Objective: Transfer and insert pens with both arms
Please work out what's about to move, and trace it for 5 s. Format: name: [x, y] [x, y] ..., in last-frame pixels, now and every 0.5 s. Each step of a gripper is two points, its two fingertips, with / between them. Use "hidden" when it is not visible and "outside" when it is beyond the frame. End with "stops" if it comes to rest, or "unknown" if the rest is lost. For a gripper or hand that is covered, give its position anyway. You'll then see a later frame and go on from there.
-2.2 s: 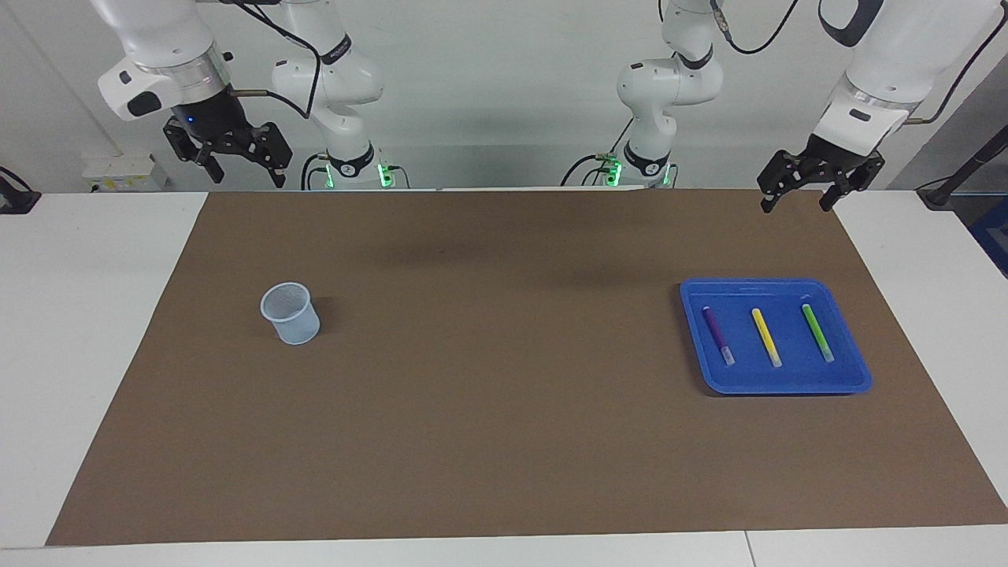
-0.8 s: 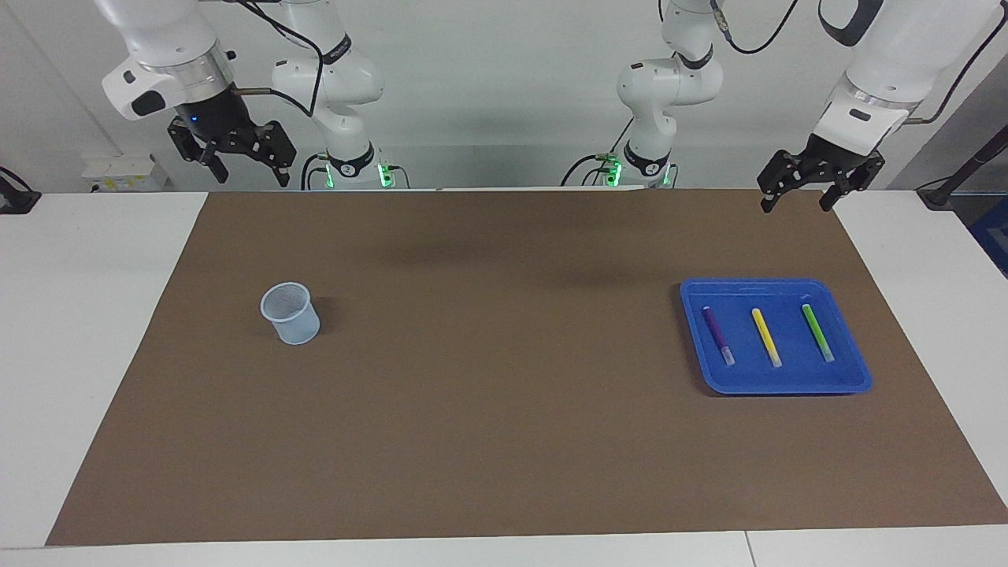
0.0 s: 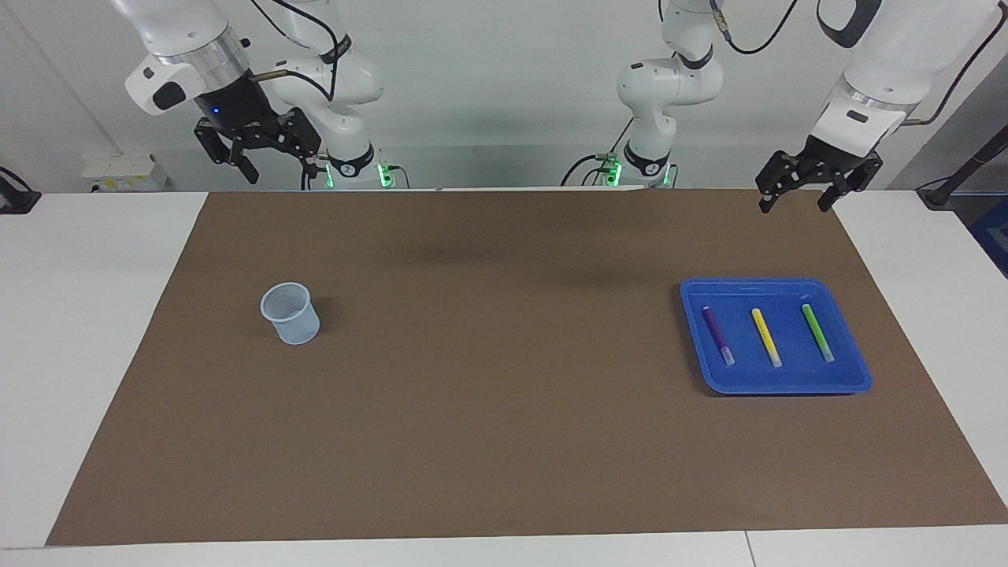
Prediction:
robot's left gripper: [768, 208]/[823, 206] [765, 211]/[819, 209] [757, 233]/[809, 230] [747, 253]/[796, 250] [739, 274]/[785, 271] [729, 297]/[773, 295] [725, 322]/[767, 319] [719, 334]/[758, 331] [714, 345]/[752, 342] [714, 352]/[750, 350] [715, 359]/[748, 356]
robot's right gripper: [256, 179]/[312, 174] [298, 188]/[349, 178] [351, 203]/[396, 198] [373, 213]/[413, 209] [386, 216]/[424, 215] stops

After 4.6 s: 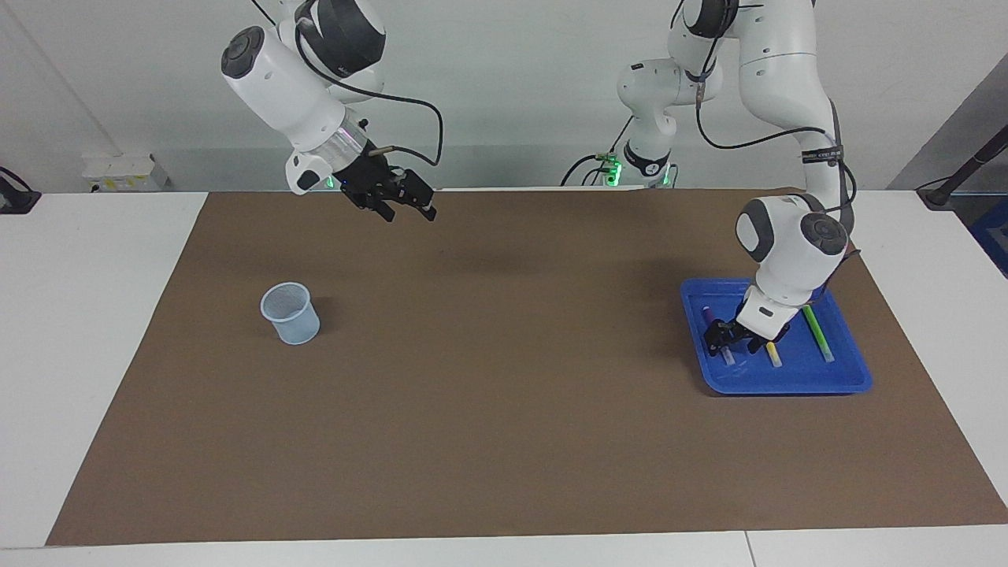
purple pen: [718, 335] [718, 335] [719, 335] [720, 335] [720, 334] [726, 328] [727, 325] [714, 328] [686, 332] [641, 332] [581, 323]
robot's left gripper: [713, 354]/[750, 352] [717, 360]/[748, 358] [721, 362]/[739, 361] [725, 363]/[733, 362] [725, 362]/[733, 362] [732, 359]/[739, 358] [738, 353]/[746, 353] [739, 359]/[744, 355] [728, 365]/[729, 360] [676, 362]/[675, 356] [610, 352]/[609, 346]
robot's right gripper: [393, 218]/[432, 216] [393, 218]/[432, 216] [393, 218]/[432, 216] [393, 218]/[432, 216] [394, 218]/[432, 216] [394, 218]/[432, 216] [394, 217]/[432, 216] [394, 216]/[433, 215] [401, 216]/[438, 216] [422, 218]/[458, 219] [431, 216]/[464, 216]

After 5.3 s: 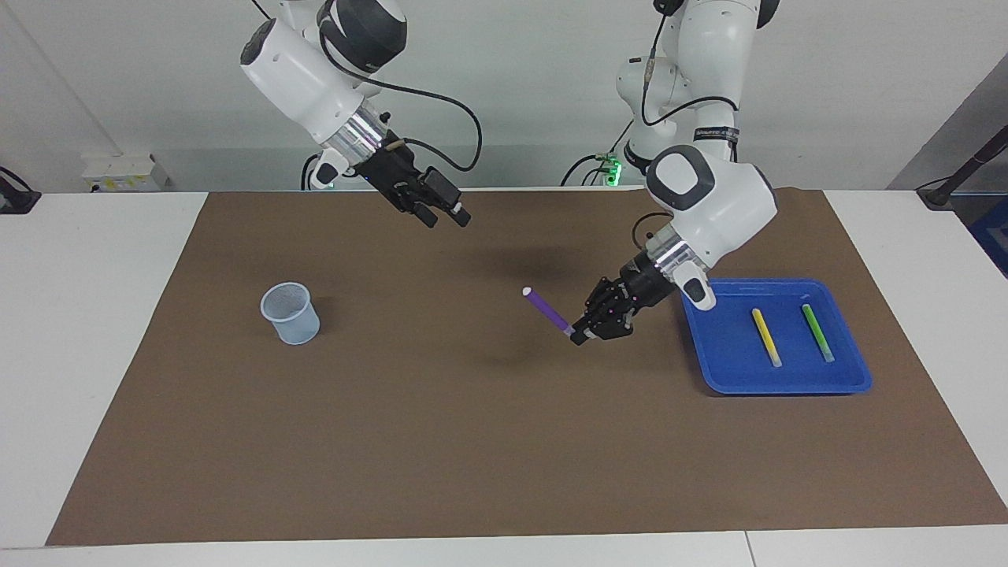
purple pen: [550, 313] [528, 303] [507, 292] [506, 288] [502, 283] [499, 278] stops
robot's left gripper: [579, 343]/[577, 337] [559, 324]/[557, 318] [536, 318]/[533, 312] [535, 311]/[533, 305] [531, 307]/[528, 301] [528, 302]/[525, 296] stops
robot's right gripper: [435, 223]/[465, 222] [445, 248]/[474, 248] [470, 249]/[498, 247] [478, 271]/[509, 270] [480, 276]/[510, 273] [484, 278]/[508, 276] [489, 279]/[506, 278] [497, 280]/[498, 280] [489, 278]/[509, 276] [483, 274]/[514, 271] [499, 266]/[527, 263]

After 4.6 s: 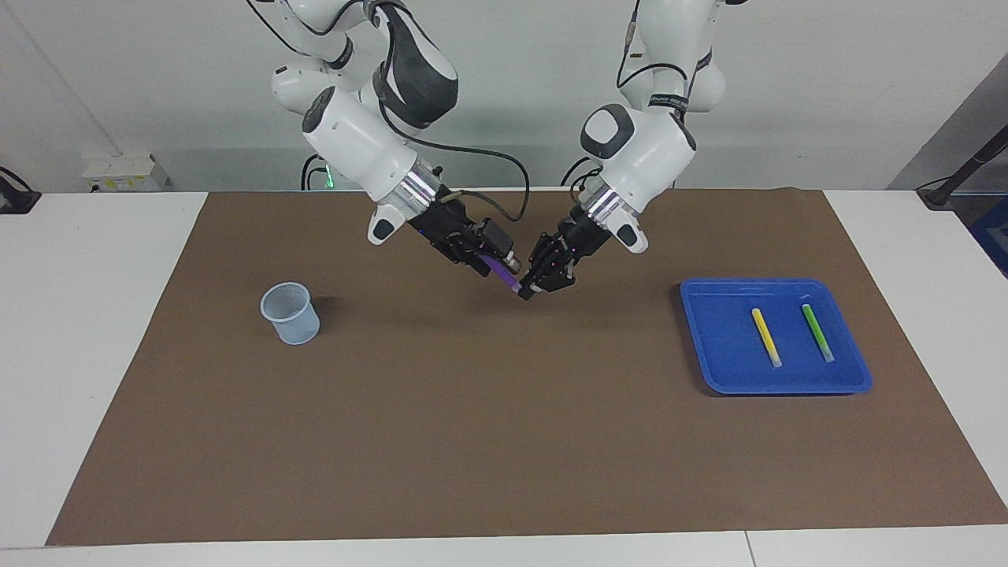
purple pen: [499, 271] [499, 271] [499, 270] [499, 269] [499, 269] [498, 269] [497, 269] [496, 269] [497, 270] [487, 272] [446, 274]
robot's right gripper: [488, 272]/[517, 269] [498, 266]/[527, 263] [495, 267]/[523, 264] [474, 255]/[501, 251] [477, 255]/[499, 251] [480, 256]/[495, 254] [482, 257]/[492, 255] [484, 256]/[491, 255] [484, 256]/[491, 255] [475, 259]/[483, 258] [405, 264]/[414, 263]

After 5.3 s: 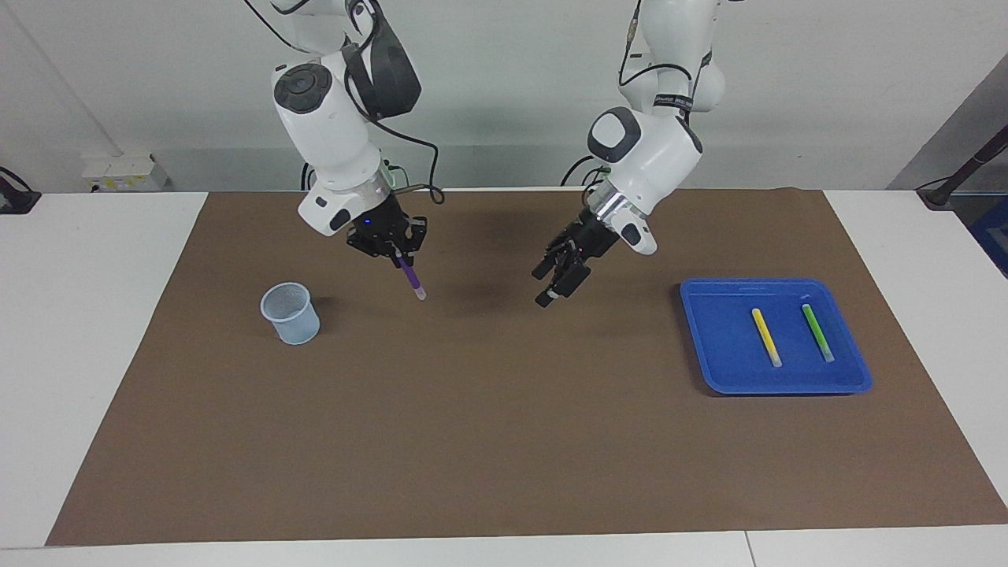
purple pen: [409, 274] [325, 275] [290, 292] [286, 296] [277, 287] [274, 285] [277, 288] [290, 297] [291, 304] [283, 309] [283, 309]
robot's left gripper: [567, 303]/[567, 280] [633, 293]/[641, 275] [668, 284]/[692, 274] [711, 281]/[748, 282] [740, 286]/[784, 292] [740, 287]/[785, 294] [745, 297]/[789, 303] [756, 316]/[799, 320] [761, 335]/[800, 336] [772, 344]/[809, 343] [771, 352]/[808, 351]
robot's right gripper: [355, 258]/[365, 256] [288, 269]/[299, 266] [280, 286]/[290, 282] [275, 287]/[285, 283] [266, 276]/[276, 272] [265, 277]/[275, 273] [268, 279]/[278, 275] [248, 281]/[291, 264] [273, 271]/[322, 251] [340, 257]/[387, 242] [361, 249]/[407, 235]

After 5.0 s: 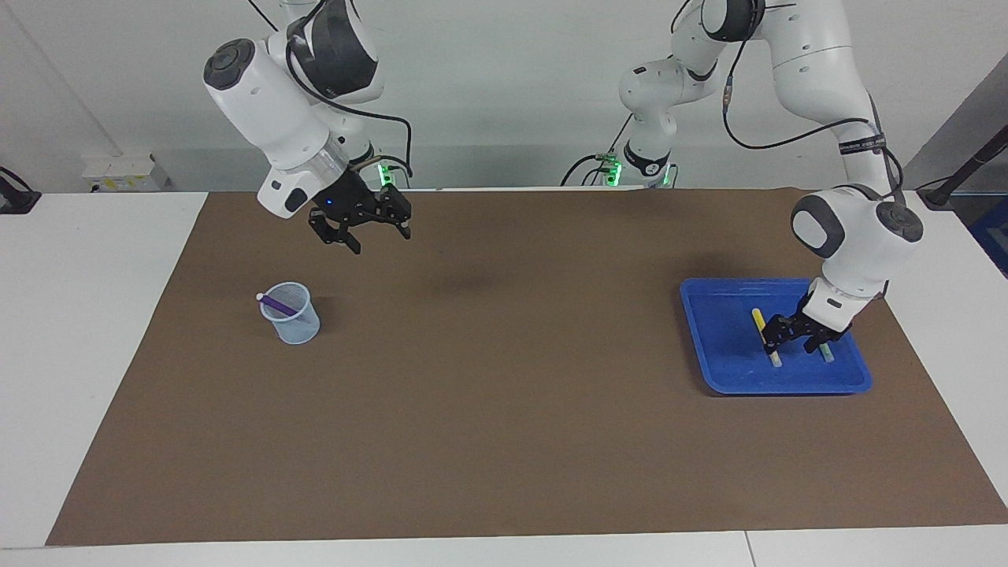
yellow pen: [767, 337] [767, 337] [767, 337] [767, 337] [767, 337] [768, 337] [767, 332] [764, 327] [761, 321] [751, 321] [739, 324]
robot's left gripper: [771, 352]/[807, 351] [769, 358]/[803, 357] [771, 360]/[799, 359] [773, 361]/[794, 360] [771, 361]/[785, 361] [774, 361]/[781, 361] [774, 361]/[781, 361] [773, 356]/[780, 356] [772, 348]/[779, 347] [768, 346]/[772, 343] [750, 351]/[751, 346]
robot's right gripper: [361, 250]/[407, 236] [371, 238]/[415, 230] [373, 237]/[416, 231] [374, 237]/[416, 233] [384, 233]/[426, 227] [383, 231]/[425, 226] [383, 231]/[425, 226] [384, 232]/[426, 226] [384, 233]/[426, 227] [384, 233]/[426, 228] [402, 237]/[443, 229]

